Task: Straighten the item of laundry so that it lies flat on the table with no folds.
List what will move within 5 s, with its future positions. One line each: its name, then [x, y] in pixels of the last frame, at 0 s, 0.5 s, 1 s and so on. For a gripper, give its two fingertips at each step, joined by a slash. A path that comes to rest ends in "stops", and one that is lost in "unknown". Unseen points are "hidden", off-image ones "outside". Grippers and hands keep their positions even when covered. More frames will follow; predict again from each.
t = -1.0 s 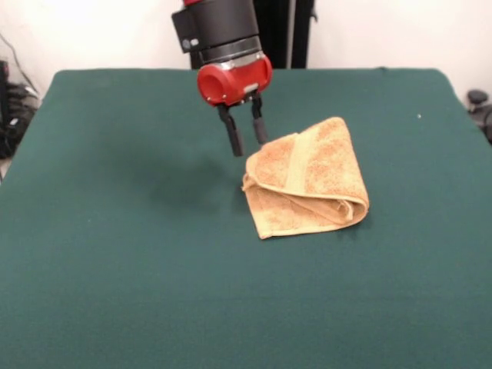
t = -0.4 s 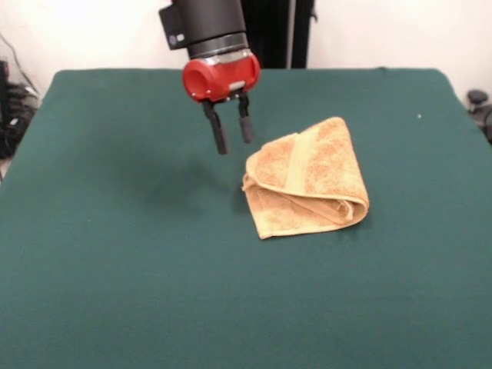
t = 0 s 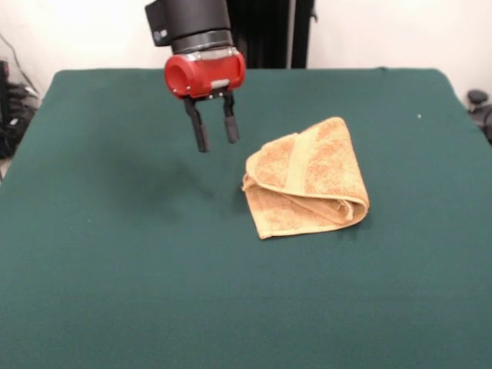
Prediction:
robot gripper: [204, 151]/[234, 141] [196, 154]/[229, 145] [200, 161]/[233, 150] [208, 168]/[240, 155] [211, 171]/[244, 159] [199, 172]/[233, 161] [193, 171]/[229, 159] [196, 167]/[234, 155] [213, 167]/[250, 155] [237, 170]/[271, 157] [232, 171]/[263, 158]

